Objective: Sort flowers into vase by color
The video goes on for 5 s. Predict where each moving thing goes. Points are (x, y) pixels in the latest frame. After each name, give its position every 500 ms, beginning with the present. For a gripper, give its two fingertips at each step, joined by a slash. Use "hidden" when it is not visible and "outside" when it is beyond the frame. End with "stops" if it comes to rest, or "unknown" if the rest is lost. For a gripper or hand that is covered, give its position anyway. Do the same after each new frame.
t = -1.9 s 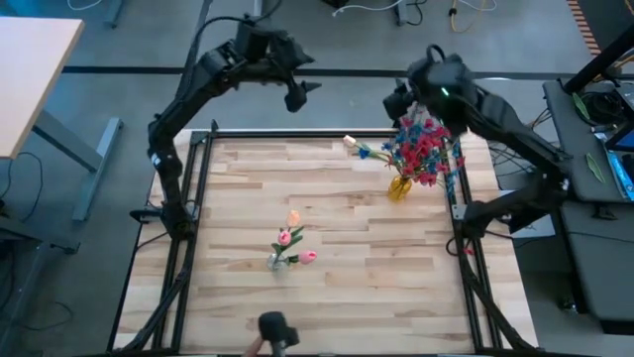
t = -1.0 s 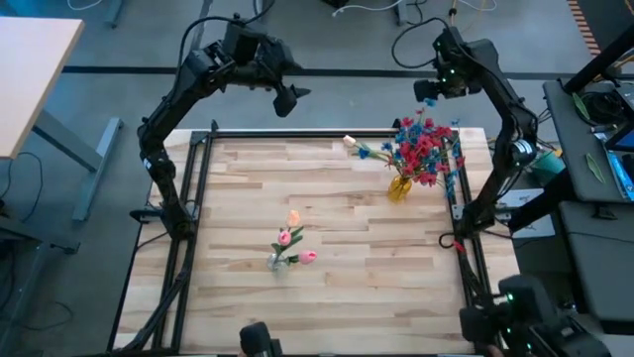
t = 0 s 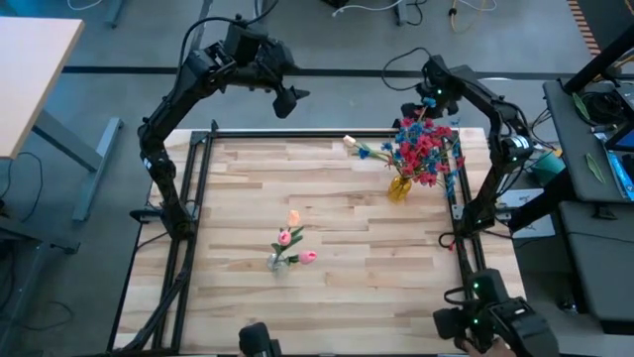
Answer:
pale yellow tulip: (365, 150) (365, 150) (365, 150) (365, 151) (364, 151) (363, 151) (363, 134) (362, 101) (383, 75) (405, 48) (422, 97)
robot's left gripper: (302, 72)/(309, 93) (302, 72)/(309, 93) (302, 72)/(309, 93) (302, 72)/(309, 93) (302, 72)/(309, 94) (302, 72)/(309, 93) (302, 72)/(309, 93) (302, 72)/(309, 93) (305, 77)/(311, 98) (311, 103)/(315, 126) (316, 133)/(322, 162)
robot's right gripper: (415, 119)/(421, 118) (399, 133)/(407, 130) (383, 147)/(388, 140) (374, 150)/(378, 143) (371, 158)/(374, 149) (373, 155)/(373, 152) (372, 138)/(372, 138) (372, 105)/(372, 104) (394, 50)/(394, 50) (412, 35)/(413, 34) (418, 97)/(418, 96)

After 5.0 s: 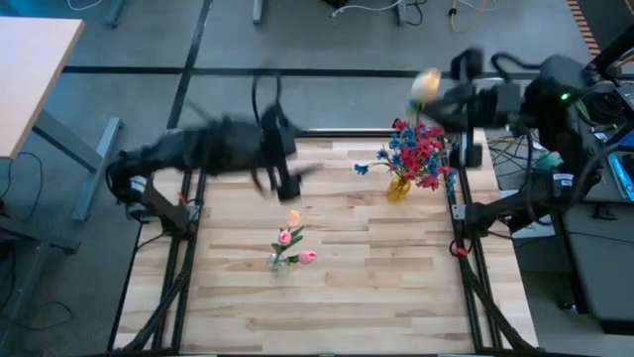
pale yellow tulip: (422, 97) (372, 184) (334, 231) (323, 237) (321, 230) (261, 202) (237, 218) (245, 245) (257, 240) (259, 238) (270, 245)
robot's left gripper: (316, 133)/(322, 162) (330, 199)/(332, 234) (343, 209)/(344, 247) (347, 222)/(347, 246) (345, 228)/(345, 229) (281, 208)/(281, 209) (236, 217)/(236, 218) (255, 245)/(256, 245) (265, 240)/(265, 240) (267, 240)/(268, 242) (266, 237)/(272, 245)
robot's right gripper: (418, 97)/(418, 96) (390, 195)/(389, 195) (346, 230)/(346, 230) (338, 236)/(338, 235) (342, 235)/(336, 222) (364, 213)/(359, 192) (359, 219)/(354, 198) (359, 221)/(354, 201) (357, 223)/(352, 202) (358, 222)/(353, 202) (397, 226)/(390, 205)

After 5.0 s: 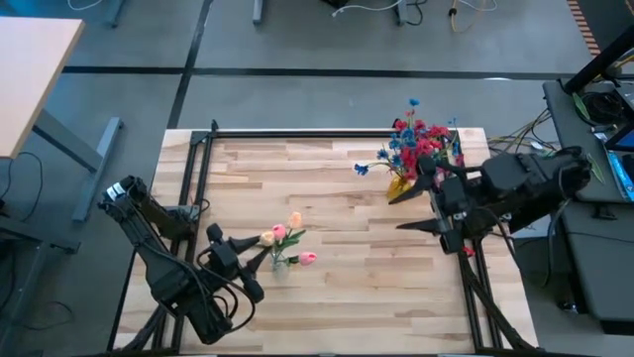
robot's left gripper: (266, 237)/(272, 245) (263, 238)/(271, 257) (225, 273)/(225, 276) (239, 272)/(239, 272) (243, 271)/(243, 271) (240, 229)/(240, 229) (243, 208)/(243, 208) (239, 185)/(239, 185) (236, 179)/(236, 179) stops
robot's right gripper: (397, 226)/(390, 205) (405, 228)/(398, 209) (434, 252)/(424, 233) (435, 255)/(427, 241) (418, 255)/(412, 245) (402, 238)/(398, 230) (402, 234)/(399, 228) (437, 227)/(435, 223) (422, 228)/(421, 225) (415, 224)/(414, 221) (412, 244)/(411, 241)

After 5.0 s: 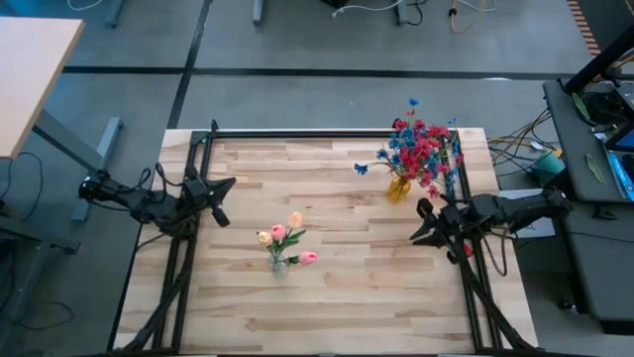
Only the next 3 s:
robot's right gripper: (412, 244)/(411, 241) (402, 211)/(402, 208) (399, 213)/(399, 210) (403, 199)/(403, 196) (401, 195)/(401, 193) (401, 203)/(401, 200) (402, 219)/(401, 216)

